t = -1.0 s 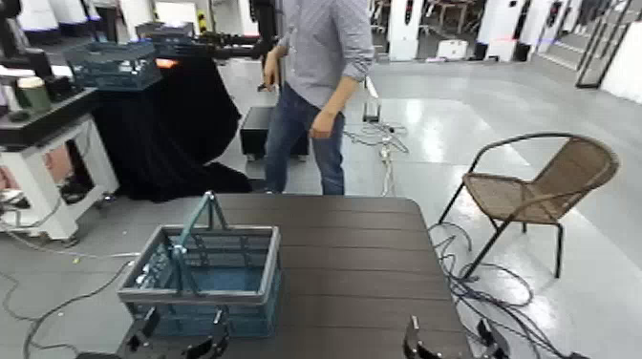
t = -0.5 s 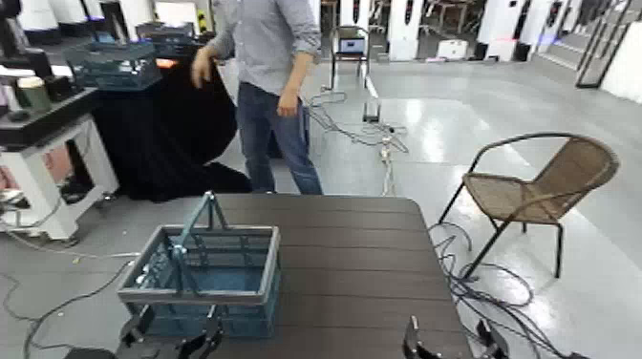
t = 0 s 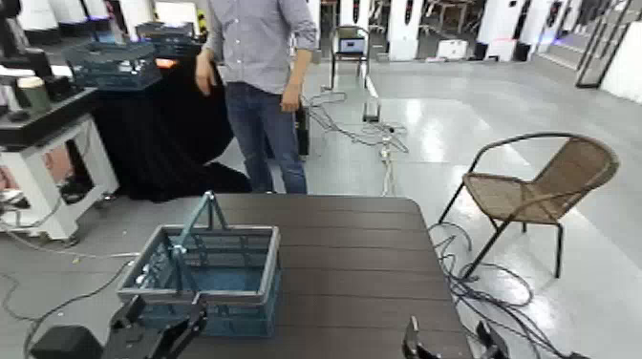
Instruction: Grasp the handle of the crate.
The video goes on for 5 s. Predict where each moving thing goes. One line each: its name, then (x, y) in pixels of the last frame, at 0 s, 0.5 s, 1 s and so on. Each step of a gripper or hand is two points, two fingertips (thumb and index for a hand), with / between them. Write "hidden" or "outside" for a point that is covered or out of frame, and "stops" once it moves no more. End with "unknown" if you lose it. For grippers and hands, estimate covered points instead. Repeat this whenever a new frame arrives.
hand on the left: (214, 85)/(208, 95) (223, 96)/(218, 104) (232, 107)/(229, 113) (210, 109)/(213, 123) (206, 106)/(213, 125) (227, 96)/(236, 116) (246, 90)/(250, 110) (248, 92)/(252, 112) (244, 92)/(249, 112) stops
hand on the right: (281, 106)/(284, 111) (297, 105)/(296, 114) (314, 103)/(308, 116) (278, 96)/(275, 109) (260, 93)/(259, 107) (271, 94)/(267, 111) (292, 93)/(285, 109) (295, 93)/(288, 111) (291, 92)/(284, 111) stops
robot's left gripper: (142, 304)/(201, 302) (135, 286)/(183, 280) (135, 262)/(173, 253) (131, 255)/(159, 241) (135, 249)/(157, 231) (149, 242)/(164, 220) (162, 239)/(174, 215) (183, 236)/(195, 213) (190, 229)/(200, 213) (200, 224)/(202, 221) (205, 228)/(207, 225)
robot's right gripper: (414, 331)/(482, 331) (414, 331)/(482, 332) (412, 331)/(480, 332) (411, 331)/(479, 332) (410, 330)/(478, 331) (408, 329)/(475, 329) (404, 326)/(471, 326) stops

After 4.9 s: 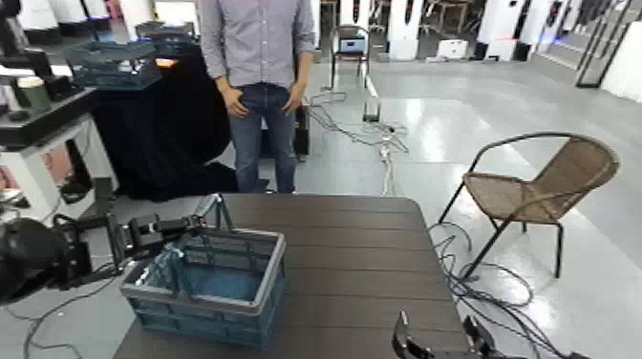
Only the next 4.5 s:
blue plastic crate with handle: (208, 280) (226, 280) (229, 276) (245, 283) (262, 299) (283, 318) (302, 328) (312, 332) (318, 334) (317, 335)
hand on the left: (242, 92)/(247, 112) (240, 93)/(245, 112) (231, 96)/(238, 116) (233, 98)/(241, 118) (263, 96)/(267, 116) (283, 92)/(285, 113) (278, 94)/(281, 115) (277, 96)/(280, 116) (288, 99)/(291, 120) (313, 103)/(315, 124)
hand on the right: (288, 91)/(282, 109) (286, 92)/(280, 110) (282, 92)/(277, 111) (295, 101)/(297, 113) (335, 113)/(335, 123) (357, 121)/(356, 131) (344, 117)/(342, 127) (340, 115)/(338, 125) (353, 119)/(352, 129) (386, 131)/(385, 140)
robot's left gripper: (203, 227)/(205, 225) (220, 227)/(221, 224) (225, 232)/(227, 230) (243, 240)/(245, 237) (260, 251)/(261, 248) (290, 272)/(290, 269) (310, 280)/(310, 276) (322, 279)/(321, 275) stops
robot's right gripper: (404, 325)/(470, 325) (407, 326)/(473, 326) (413, 321)/(481, 323) (415, 318)/(484, 320) (416, 318)/(485, 320) (416, 319)/(486, 321) (417, 319)/(486, 322) (416, 320)/(485, 323) (414, 321)/(482, 322) (412, 321)/(480, 321)

